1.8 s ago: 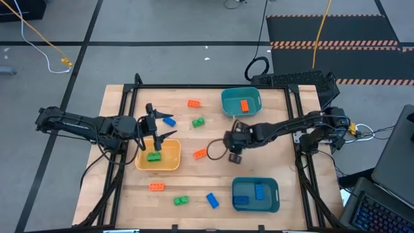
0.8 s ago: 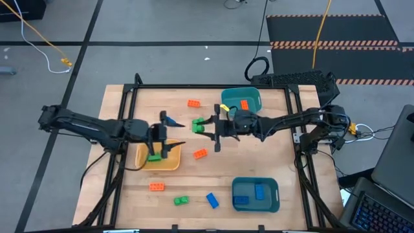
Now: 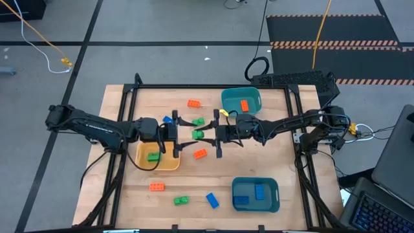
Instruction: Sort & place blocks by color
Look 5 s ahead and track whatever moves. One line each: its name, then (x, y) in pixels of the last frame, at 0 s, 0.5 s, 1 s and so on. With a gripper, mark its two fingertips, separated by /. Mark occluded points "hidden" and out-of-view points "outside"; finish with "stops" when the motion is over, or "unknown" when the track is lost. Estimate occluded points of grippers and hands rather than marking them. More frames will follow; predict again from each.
green block: (198, 135) (198, 135) (198, 134) (189, 129) (180, 126) (170, 129) (168, 146) (166, 150) stops
robot's left gripper: (198, 126)/(198, 141) (199, 126)/(200, 141) (203, 127)/(203, 138) (201, 127)/(201, 133) (183, 123)/(184, 129) (172, 130)/(174, 136) (169, 141)/(172, 149) (179, 128)/(182, 141) (182, 100)/(187, 111) (186, 102)/(188, 112) (187, 104)/(188, 113)
robot's right gripper: (195, 138)/(195, 132) (195, 138)/(195, 132) (195, 138)/(195, 132) (195, 140)/(195, 130) (196, 131)/(199, 117) (200, 111)/(207, 99) (201, 105)/(209, 94) (201, 115)/(207, 104) (203, 131)/(206, 119) (201, 139)/(203, 126) (203, 140)/(204, 128)

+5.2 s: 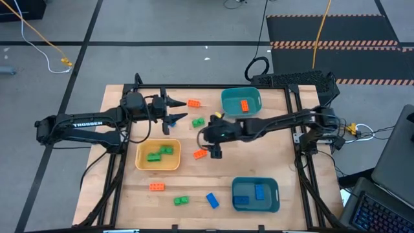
orange block: (200, 154) (200, 154) (200, 154) (200, 153) (200, 153) hidden (230, 104) (234, 98) (236, 94) (233, 97) (233, 97)
robot's left gripper: (187, 104)/(188, 113) (187, 106)/(187, 115) (187, 108)/(187, 118) (187, 110)/(187, 119) (187, 111)/(187, 120) stops
robot's right gripper: (202, 145)/(202, 133) (201, 158)/(200, 148) (200, 160)/(199, 149) (199, 157)/(198, 149) (201, 154)/(201, 149) (207, 139)/(207, 133) (225, 112)/(227, 107) (236, 96)/(239, 93) (236, 95)/(240, 92) (232, 100)/(236, 96) (233, 99)/(237, 96)

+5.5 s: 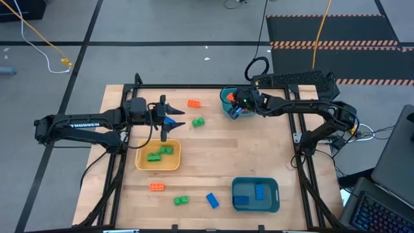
orange block: (232, 98) (230, 107) hidden hidden hidden (230, 108) (230, 108) (230, 108) (230, 108) (230, 108) hidden
robot's right gripper: (231, 100)/(235, 97) (231, 101)/(238, 93) (215, 108)/(220, 97) (205, 120)/(208, 109) (198, 127)/(201, 117) (195, 126)/(199, 117) (194, 129)/(197, 120) (195, 128)/(199, 119) (197, 127)/(201, 117) (196, 121)/(200, 112) (198, 122)/(201, 114)

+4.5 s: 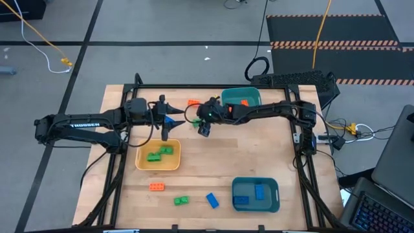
green block: (198, 122) (198, 122) (198, 123) (199, 123) (198, 123) (198, 123) (197, 123) (197, 123) (191, 124) (187, 125) (186, 124)
robot's left gripper: (184, 112)/(185, 121) (181, 110)/(182, 119) (178, 110)/(179, 119) (177, 111)/(178, 120) stops
robot's right gripper: (196, 121)/(200, 112) (198, 122)/(201, 114) (197, 123)/(199, 115) (201, 123)/(202, 115) (199, 126)/(201, 117) (198, 122)/(200, 114) (198, 123)/(200, 115) (199, 125)/(201, 117) (199, 123)/(200, 120) (196, 124)/(197, 121) (185, 127)/(189, 117)

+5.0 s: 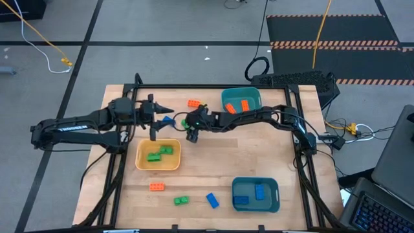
green block: (186, 124) (186, 124) (186, 124) (187, 125) (182, 128) (174, 145) (173, 157) (170, 160) (166, 161) (163, 162) hidden
robot's left gripper: (174, 111)/(175, 120) (170, 110)/(171, 120) (170, 111)/(171, 120) (170, 111)/(171, 121) (170, 113)/(171, 122) (170, 114)/(171, 123) (170, 114)/(171, 123) (170, 114)/(170, 124) (171, 122)/(170, 132) (180, 141)/(179, 151) (186, 162)/(186, 172)
robot's right gripper: (185, 127)/(189, 117) (184, 128)/(189, 119) (185, 127)/(189, 120) (188, 128)/(189, 124) (185, 128)/(187, 124) (174, 149)/(174, 144) (173, 153)/(173, 145) (175, 152)/(176, 140) (196, 141)/(197, 130) (212, 121)/(217, 110) (225, 114)/(230, 104)

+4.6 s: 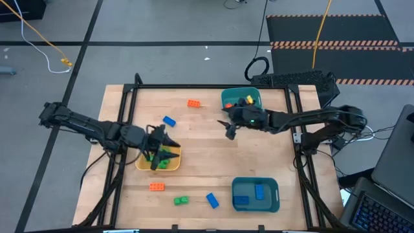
robot's left gripper: (181, 147)/(180, 156) (186, 167)/(187, 177) (183, 189)/(183, 202) (181, 188)/(185, 206) (178, 191)/(182, 209) (178, 189)/(182, 204) (176, 194)/(177, 200) (177, 171)/(178, 178) (173, 143)/(176, 149) (163, 149)/(166, 154) (161, 148)/(167, 158)
robot's right gripper: (217, 120)/(221, 110) (226, 115)/(230, 105) (227, 118)/(231, 107) (230, 112)/(235, 101) stops

